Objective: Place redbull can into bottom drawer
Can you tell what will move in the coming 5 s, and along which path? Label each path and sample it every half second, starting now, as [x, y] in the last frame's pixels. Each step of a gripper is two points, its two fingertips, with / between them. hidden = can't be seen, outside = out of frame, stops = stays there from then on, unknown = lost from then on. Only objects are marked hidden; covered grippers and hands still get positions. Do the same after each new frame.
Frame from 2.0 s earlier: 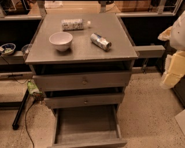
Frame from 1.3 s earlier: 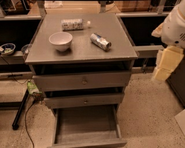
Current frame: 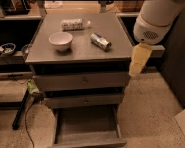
white robot gripper with yellow fingers: [133, 75]/[135, 32] [127, 70]/[129, 31] [125, 67]/[127, 30] [122, 63]/[124, 28] [116, 57]/[119, 24] [110, 53]/[113, 22] [104, 53]/[108, 24] [104, 52]/[108, 24] [104, 50]/[108, 24] [102, 49]/[107, 25] [100, 49]/[106, 26]

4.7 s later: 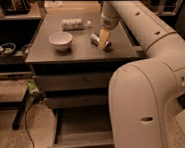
white robot gripper with yellow fingers: [100, 49]/[106, 25] [100, 49]/[106, 26] [99, 49]/[106, 26] [98, 49]/[106, 27] [97, 49]/[105, 28] [96, 51]/[104, 31] [97, 52]/[104, 32] [97, 53]/[105, 34] [99, 51]/[104, 38] [100, 49]/[103, 41] [100, 50]/[102, 41]

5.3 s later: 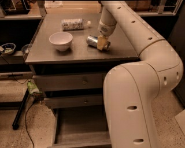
silver and blue Red Bull can: [99, 43] [103, 36] [107, 29] [111, 28] [114, 37] [115, 45] [112, 50] [113, 59] [114, 66] [113, 71] [112, 73]
white robot gripper with yellow fingers: [100, 50]/[102, 42] [105, 44]/[108, 34] [110, 38]/[114, 27] [115, 38]/[119, 25] [118, 48]/[121, 35] [119, 56]/[121, 43] [115, 60]/[117, 48] [116, 69]/[118, 57] [116, 76]/[118, 63] [116, 80]/[118, 68] [115, 83]/[118, 71]

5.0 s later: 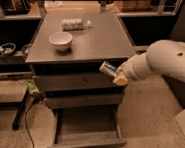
silver and blue Red Bull can: [112, 73] [112, 85] [110, 98] [108, 106] [106, 109] [105, 111] [106, 114] [100, 114] [95, 114] [91, 116] [87, 117]
white robot gripper with yellow fingers: [115, 83]/[118, 71] [115, 95]/[118, 83] [113, 108]/[116, 96] [111, 116]/[113, 104] [109, 119]/[112, 107] [109, 120]/[111, 109] [108, 122]/[111, 112] [103, 122]/[106, 112] [99, 122]/[101, 113] [94, 124]/[96, 115] [90, 124]/[92, 116]

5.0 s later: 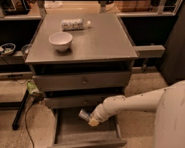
silver and blue Red Bull can: [87, 117] [87, 116] [88, 118] [92, 123] [93, 125] [93, 124] [93, 122] [92, 124] [91, 127] [91, 129] [91, 129]
white robot gripper with yellow fingers: [90, 124]/[92, 116] [90, 123]/[92, 116] [91, 125]/[93, 117] [94, 129]/[96, 123] [94, 131]/[97, 125] [94, 130]/[97, 124] [94, 127]/[97, 121] [92, 129]/[96, 124] [92, 132]/[95, 127] [92, 134]/[96, 129] [92, 134]/[95, 129]

